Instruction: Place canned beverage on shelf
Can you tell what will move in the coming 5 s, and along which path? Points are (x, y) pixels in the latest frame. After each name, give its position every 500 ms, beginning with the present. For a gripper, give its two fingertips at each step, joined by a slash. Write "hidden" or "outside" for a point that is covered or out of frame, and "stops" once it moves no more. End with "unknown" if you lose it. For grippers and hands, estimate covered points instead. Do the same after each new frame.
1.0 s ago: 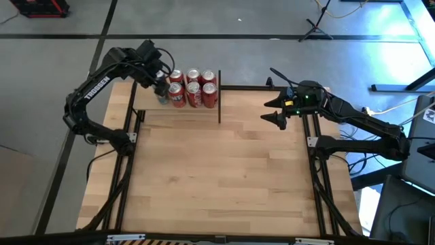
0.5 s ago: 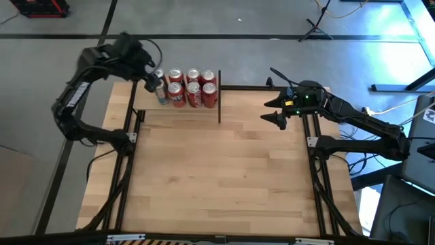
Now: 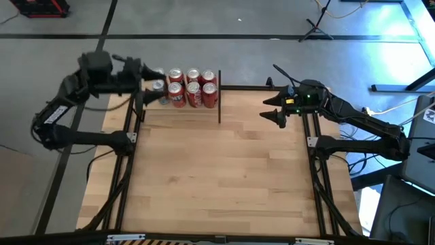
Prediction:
robot's left gripper: (166, 76)/(168, 90) (183, 92)/(183, 103) (181, 115)/(181, 116) (183, 120)/(183, 121) (183, 133)/(183, 134) (176, 136)/(176, 137) stops
robot's right gripper: (260, 114)/(263, 104) (259, 111)/(262, 100) (262, 104)/(262, 103) (263, 105)/(264, 103) (270, 106)/(270, 103) (270, 114)/(270, 111) (275, 117)/(276, 115) (272, 124)/(272, 123) stops

